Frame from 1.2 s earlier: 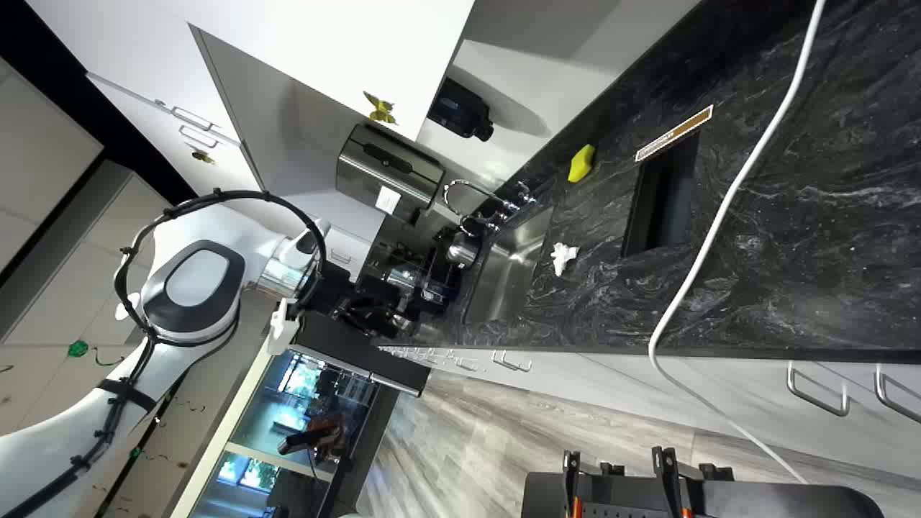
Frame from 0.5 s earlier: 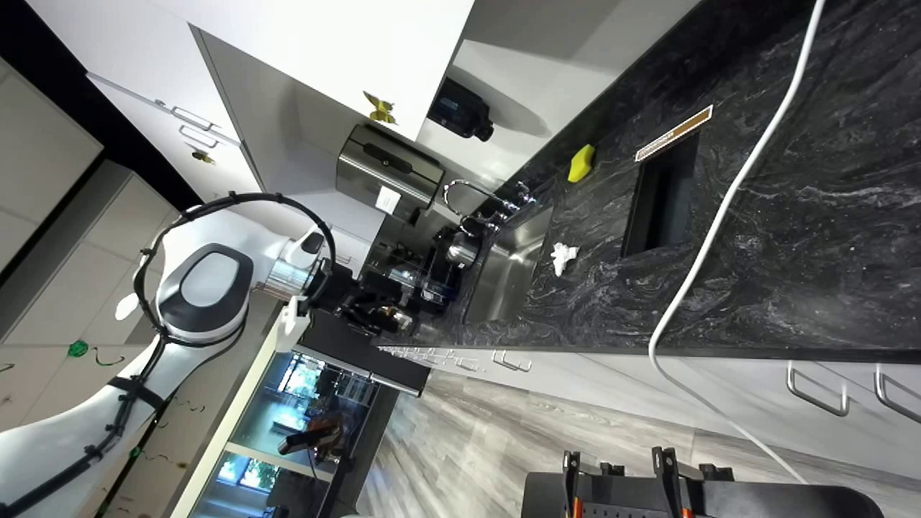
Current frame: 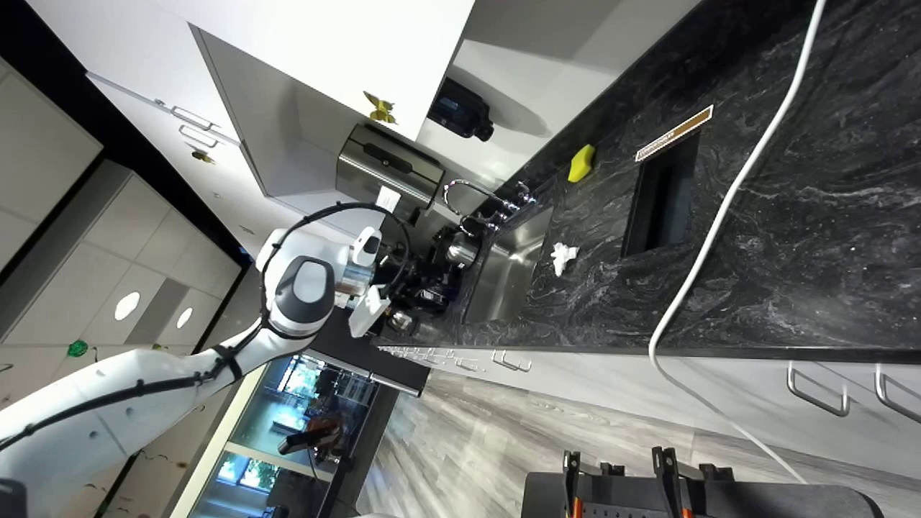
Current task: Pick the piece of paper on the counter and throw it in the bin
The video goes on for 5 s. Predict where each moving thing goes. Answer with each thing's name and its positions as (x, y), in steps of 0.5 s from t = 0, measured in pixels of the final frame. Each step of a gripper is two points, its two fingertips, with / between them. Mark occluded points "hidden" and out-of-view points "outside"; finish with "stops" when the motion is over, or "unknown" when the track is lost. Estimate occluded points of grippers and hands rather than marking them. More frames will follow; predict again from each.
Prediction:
crumpled white paper: (563, 258) (563, 258) (563, 258) (563, 258) (563, 258) (567, 256) (568, 247) (564, 230) (569, 209) (599, 194) hidden
gripper: (455, 285)/(435, 304) (502, 279)/(485, 299) (526, 249)/(510, 267) (552, 241)/(535, 257) (564, 250)/(545, 264) (574, 254)/(557, 264) (572, 260)/(567, 263) (569, 251)/(568, 251) (567, 220)/(567, 220) (602, 204)/(601, 204) (626, 209)/(622, 210)

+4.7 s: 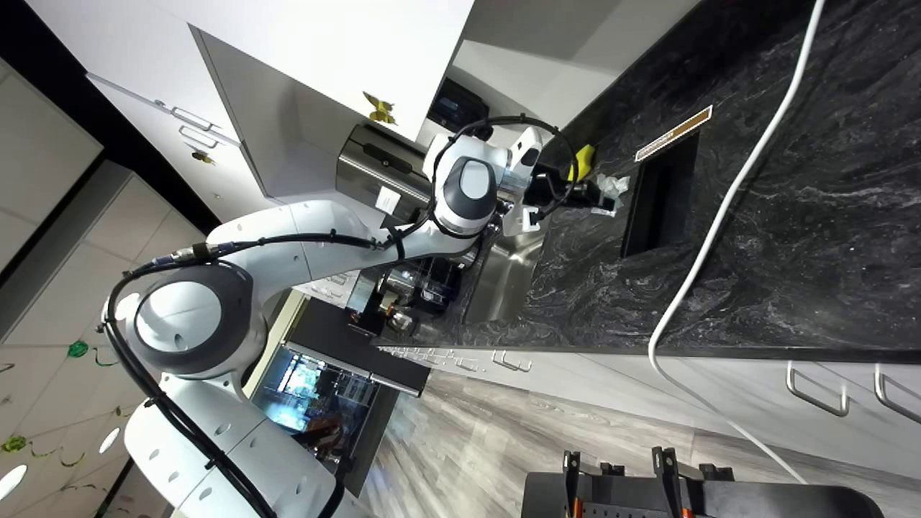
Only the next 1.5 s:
gripper: (612, 206)/(612, 206) (630, 207)/(620, 209) (634, 200)/(609, 207) (617, 195)/(590, 201)

